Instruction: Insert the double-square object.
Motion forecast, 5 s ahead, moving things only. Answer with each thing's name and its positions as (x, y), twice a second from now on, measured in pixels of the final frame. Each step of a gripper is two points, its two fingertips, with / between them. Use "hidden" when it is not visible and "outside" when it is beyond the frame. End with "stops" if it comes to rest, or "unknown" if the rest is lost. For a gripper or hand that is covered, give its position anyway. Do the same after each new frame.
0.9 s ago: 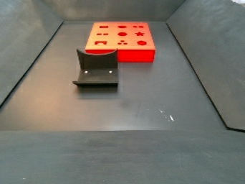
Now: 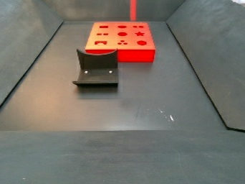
red double-square peg: (133, 3) (125, 10) (121, 12) (120, 12) (118, 12) (115, 12) (109, 10) (107, 10) (104, 11) (103, 13) (103, 17)
robot gripper: outside (126, 8)/(118, 7) (125, 8)/(118, 7) (123, 8)/(117, 6) (120, 8)/(116, 6) (115, 9)/(114, 7) (109, 6)/(110, 4) (107, 6)/(107, 5) (104, 7)/(105, 5) (103, 10)/(103, 7) (103, 13)/(103, 11)

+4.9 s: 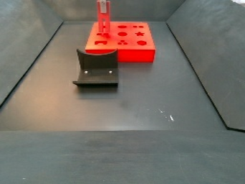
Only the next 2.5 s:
red double-square peg: (104, 17) (102, 18) (102, 19) (102, 22) (103, 28) (104, 34)
robot gripper: (103, 13)/(104, 10) (101, 14)/(102, 12) (101, 15)/(102, 13) (102, 18)/(103, 16) (103, 25)/(103, 22) (103, 31)/(104, 28)

